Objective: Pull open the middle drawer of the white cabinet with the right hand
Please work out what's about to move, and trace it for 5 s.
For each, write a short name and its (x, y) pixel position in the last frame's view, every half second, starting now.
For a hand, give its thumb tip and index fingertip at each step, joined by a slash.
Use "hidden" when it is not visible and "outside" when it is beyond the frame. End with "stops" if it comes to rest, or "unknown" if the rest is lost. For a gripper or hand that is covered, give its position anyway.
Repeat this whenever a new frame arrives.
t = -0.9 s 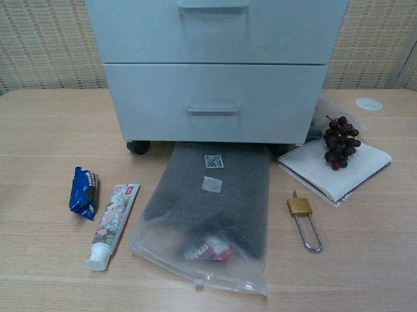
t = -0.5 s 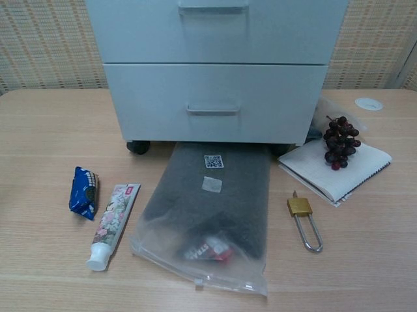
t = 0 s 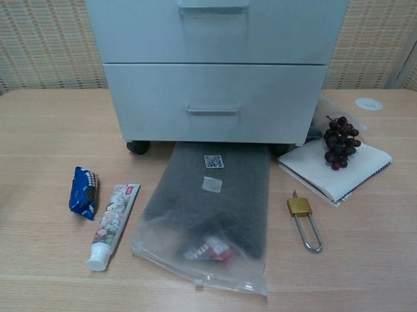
white drawer with metal handle: (216, 14) (216, 14) (216, 14) (216, 14) (216, 18) (215, 24) (215, 32) (214, 40) (214, 47) stops
right robot hand: outside (362, 49)/(329, 0) (281, 44)/(246, 0) (264, 51)/(231, 4) (268, 57)/(233, 8) (278, 65)/(236, 14) (288, 75)/(237, 23) (296, 84)/(233, 31) (326, 44)/(264, 0) outside outside

